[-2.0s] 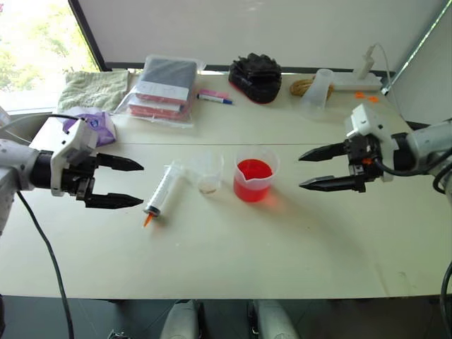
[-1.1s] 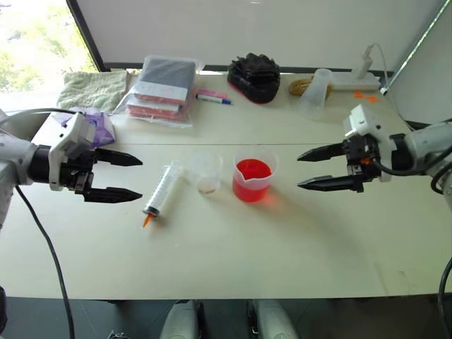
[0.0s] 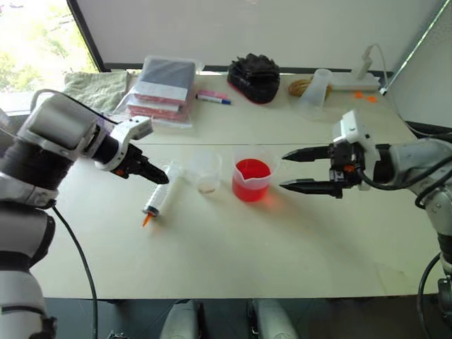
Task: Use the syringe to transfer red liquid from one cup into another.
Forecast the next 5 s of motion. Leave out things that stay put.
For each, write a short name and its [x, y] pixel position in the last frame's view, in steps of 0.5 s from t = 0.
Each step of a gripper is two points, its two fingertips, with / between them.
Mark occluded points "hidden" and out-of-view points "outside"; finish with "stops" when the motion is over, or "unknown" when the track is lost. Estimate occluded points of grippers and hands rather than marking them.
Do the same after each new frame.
clear syringe with orange tip: [163, 191] [163, 191] [164, 191] [169, 194] [155, 146] [181, 66] [255, 65] [262, 104] [269, 143] [267, 145] [265, 145]
left gripper: [165, 174]/[169, 182] [157, 174]/[170, 189] [157, 181]/[178, 192] [165, 187]/[179, 197] [154, 145]/[166, 153] [186, 71]/[195, 79] [257, 68]/[269, 80] [264, 105]/[274, 118] [271, 141]/[280, 156] [268, 144]/[276, 159] [266, 144]/[274, 158]
right gripper: [281, 158]/[279, 185] [285, 160]/[281, 186] [287, 156]/[282, 183] [287, 153]/[282, 180] [288, 149]/[282, 176] [299, 143]/[289, 168] [313, 130]/[298, 152] [316, 110]/[298, 129] [319, 90]/[297, 106] [306, 98]/[285, 114] [294, 108]/[273, 124]

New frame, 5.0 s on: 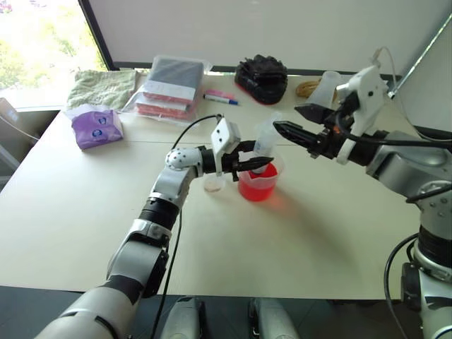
clear syringe with orange tip: [265, 145] [263, 144] [259, 142] [256, 138] [255, 135] [255, 133] [255, 133] [256, 132] [263, 130] [272, 140] [271, 141]
left gripper: [266, 144]/[274, 158] [264, 142]/[273, 157] [261, 141]/[269, 155] [257, 138]/[267, 152] [256, 135]/[265, 149] [256, 136]/[265, 150] [256, 137]/[265, 151] [258, 137]/[267, 150] [264, 134]/[275, 148] [273, 145]/[282, 160] [271, 145]/[281, 160]
right gripper: [294, 108]/[273, 124] [288, 107]/[271, 120] [278, 106]/[268, 116] [272, 102]/[265, 110] [271, 94]/[265, 103] [272, 90]/[266, 99] [273, 89]/[267, 97] [273, 88]/[267, 96] [270, 85]/[263, 94] [300, 89]/[281, 106] [319, 88]/[295, 107]

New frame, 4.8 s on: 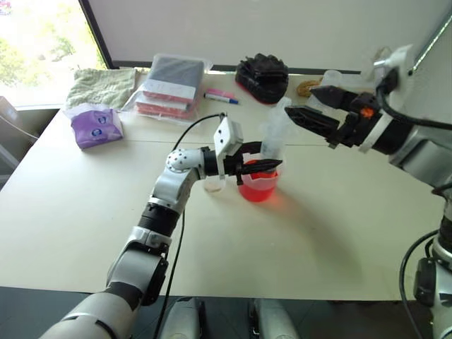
clear syringe with orange tip: [273, 141] [270, 140] [256, 99] [220, 78] [212, 104] [210, 117] [211, 119] [208, 120] [206, 122] [206, 125] [207, 130]
left gripper: [273, 145]/[282, 161] [269, 144]/[278, 160] [257, 108]/[269, 122] [223, 90]/[237, 102] [215, 113]/[227, 125] [212, 124]/[224, 137] [213, 126]/[225, 138] [211, 127]/[222, 139] [209, 127]/[220, 140] [209, 129]/[220, 141] [210, 132]/[221, 144]
right gripper: [309, 90]/[285, 109] [334, 86]/[309, 103] [330, 88]/[307, 105] [316, 91]/[296, 107] [284, 71]/[261, 86] [257, 64]/[234, 80] [237, 66]/[216, 84] [223, 67]/[207, 87] [215, 72]/[207, 88] [213, 80]/[208, 90] [213, 88]/[209, 98]

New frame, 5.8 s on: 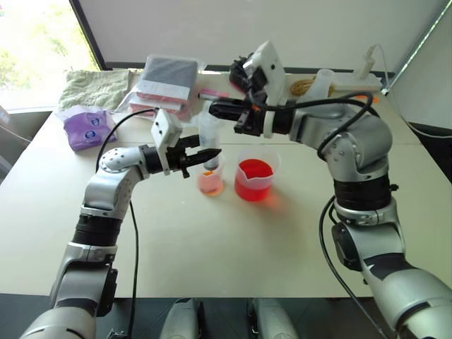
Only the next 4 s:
clear syringe with orange tip: [209, 139] [205, 134] [203, 122] [195, 108] [185, 138] [174, 168] [176, 178] [179, 180] [179, 180]
left gripper: [211, 138]/[222, 150] [207, 133]/[218, 145] [204, 122]/[217, 134] [197, 109]/[211, 119] [188, 136]/[198, 143] [178, 162]/[186, 167] [174, 168]/[188, 174] [168, 131]/[189, 135] [167, 76]/[182, 77]
right gripper: [214, 102]/[209, 110] [211, 100]/[199, 117] [223, 103]/[208, 123] [257, 97]/[244, 113] [259, 107]/[246, 122] [262, 117]/[248, 130] [262, 122]/[247, 135] [262, 121]/[248, 134] [262, 118]/[247, 131]

